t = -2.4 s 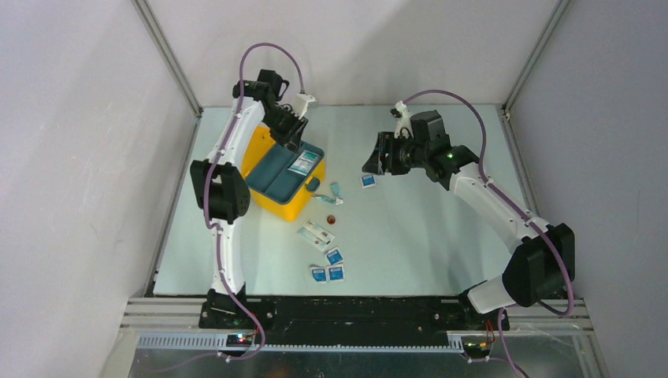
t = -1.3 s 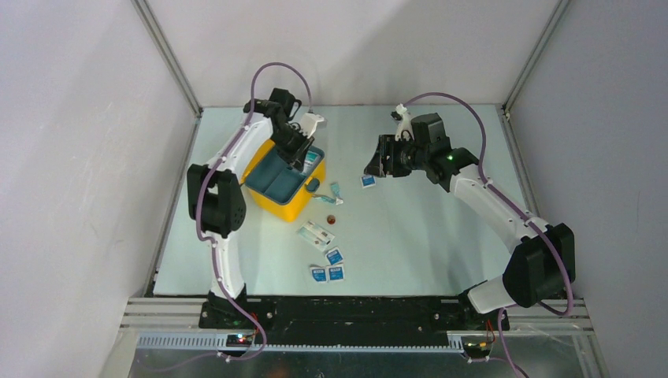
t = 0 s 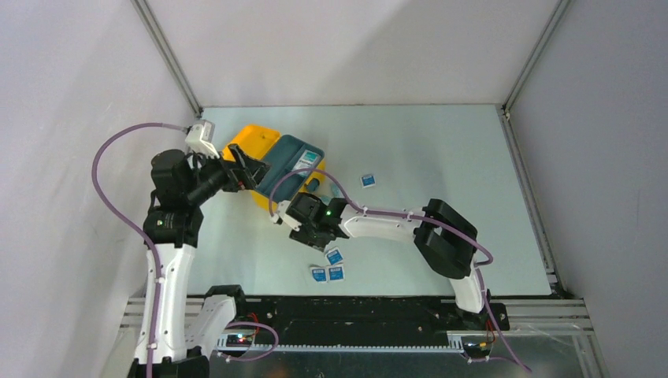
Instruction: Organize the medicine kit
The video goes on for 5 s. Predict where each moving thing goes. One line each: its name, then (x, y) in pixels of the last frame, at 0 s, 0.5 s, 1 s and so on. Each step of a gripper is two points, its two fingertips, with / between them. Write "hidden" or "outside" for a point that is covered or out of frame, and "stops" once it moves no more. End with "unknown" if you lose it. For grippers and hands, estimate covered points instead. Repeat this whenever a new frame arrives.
long white and teal packet: hidden hidden hidden (316, 235) (318, 234) (325, 226) (331, 216) (333, 215) (334, 217) (333, 210) (317, 176)
robot's left gripper: (245, 164)/(269, 163) (248, 161)/(269, 160) (248, 160)/(269, 159) (249, 160)/(269, 159) (248, 160)/(268, 158) (265, 151)/(282, 170) (309, 185)/(306, 210) (319, 201)/(313, 219) (320, 210)/(318, 215) (313, 215)/(313, 215) (292, 169)/(292, 169)
robot's right gripper: (317, 244)/(321, 232) (318, 251)/(322, 240) (316, 252)/(320, 243) (319, 253)/(326, 238) (327, 241)/(327, 241) (337, 241)/(337, 241) (344, 231)/(344, 231) (342, 227)/(342, 227) (342, 228)/(342, 228) (348, 223)/(350, 215) (372, 195)/(376, 186)

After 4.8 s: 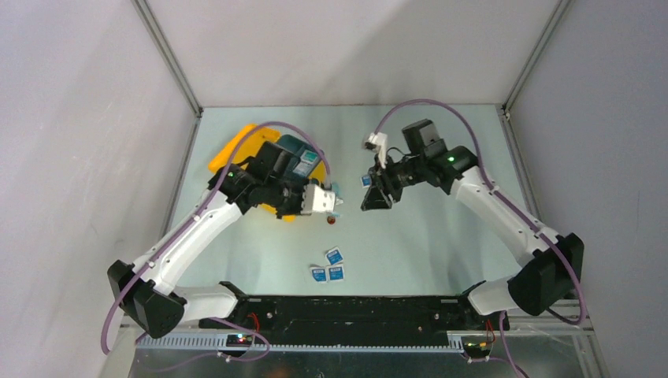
long white and teal packet: (332, 200) (300, 146) (303, 146) (305, 152) (308, 155) (308, 159) (305, 161) stops
robot's left gripper: (308, 208)/(308, 208) (291, 159)/(291, 159) (299, 156)/(299, 156) (300, 162)/(300, 162) (303, 165)/(303, 165) (302, 170)/(302, 170) (300, 172)/(300, 172) (302, 168)/(302, 168) (296, 167)/(304, 167) (282, 153)/(297, 155) (297, 158)/(309, 159)
robot's right gripper: (361, 208)/(364, 199) (374, 193)/(378, 185) stops

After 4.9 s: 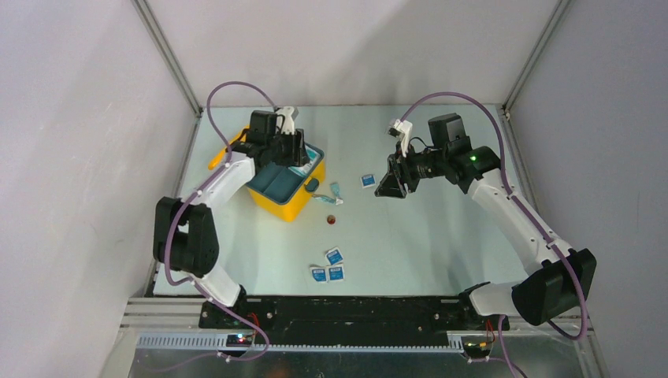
robot's left gripper: (296, 158)/(309, 159) (298, 156)/(311, 158) (294, 147)/(306, 150) (300, 168)/(310, 170) (301, 167)/(311, 168) (256, 131)/(281, 138) (236, 164)/(264, 164) (225, 161)/(254, 158) (225, 162)/(253, 158) (227, 162)/(254, 158) (232, 161)/(258, 156)
robot's right gripper: (375, 192)/(380, 184) (376, 193)/(381, 185) (376, 194)/(381, 186) (377, 194)/(381, 186) (377, 195)/(382, 187) (375, 186)/(383, 181) (347, 195)/(354, 191) (333, 199)/(340, 195) (335, 200)/(339, 197) (344, 200)/(344, 200) (338, 181)/(338, 181)

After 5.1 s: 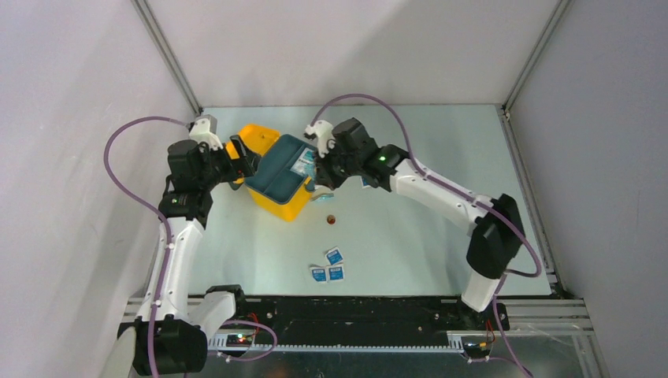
yellow medicine box with teal tray: (277, 171) (277, 171) (277, 171) (277, 171) (277, 171) (277, 171) (276, 171) (275, 170) (273, 170) (268, 169) (261, 166)
small teal wrapper with white end: (318, 182) (299, 182) (290, 179) (289, 187) (288, 187) (288, 187) (288, 186) (288, 185) (288, 185) hidden hidden
robot's left gripper: (232, 160)/(258, 155) (230, 159)/(257, 155) (229, 161)/(256, 156) (229, 160)/(256, 156) (230, 159)/(256, 154) (230, 159)/(256, 154) (229, 159)/(255, 154) (230, 161)/(256, 156) (266, 162)/(290, 164) (327, 189)/(344, 196) (319, 193)/(334, 200)
robot's right gripper: (316, 181)/(316, 181) (289, 188)/(289, 188) (292, 184)/(293, 184) (292, 190)/(296, 187) (331, 200)/(333, 194) (326, 206)/(326, 200) (326, 201)/(325, 195) (327, 197)/(327, 197) (338, 194)/(339, 187) (408, 152)/(432, 142) (407, 161)/(428, 154)

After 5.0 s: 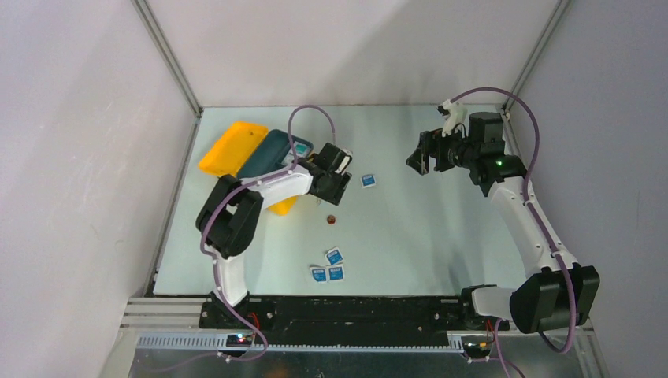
slim teal wrapper: (325, 198) (325, 197) (329, 179) (302, 168) (292, 169) (285, 170) (279, 172) (278, 176) (278, 179) hidden hidden
robot's left gripper: (319, 192)/(335, 200) (324, 197)/(327, 198) (326, 183)/(326, 183) (285, 176)/(285, 176) (288, 176)/(289, 176) (277, 177)/(278, 177) (271, 180)/(272, 180) (263, 179)/(275, 184) (288, 172)/(302, 182) (318, 210)/(329, 222) (325, 214)/(335, 223)

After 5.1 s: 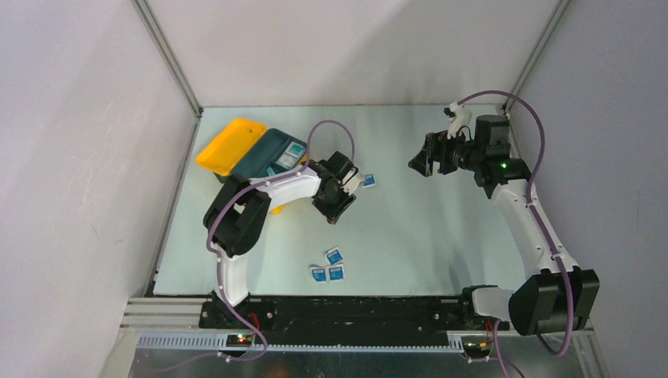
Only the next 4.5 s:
small round red tin: (331, 219) (331, 219) hidden hidden (263, 189) (263, 189) (263, 189) hidden (263, 189) (263, 189)
blue and white square sachet: (334, 256) (334, 256) (334, 256) (334, 256) (334, 256) (334, 256) (337, 258) (332, 237) (285, 167) (271, 144)
robot's left gripper: (327, 214)/(335, 222) (327, 218)/(331, 221) (293, 180)/(298, 183) (265, 177)/(272, 180) (267, 161)/(282, 169) (318, 238)/(324, 251) (326, 252)/(332, 259) (328, 248)/(328, 248) (271, 151)/(271, 151) (260, 143)/(260, 143)

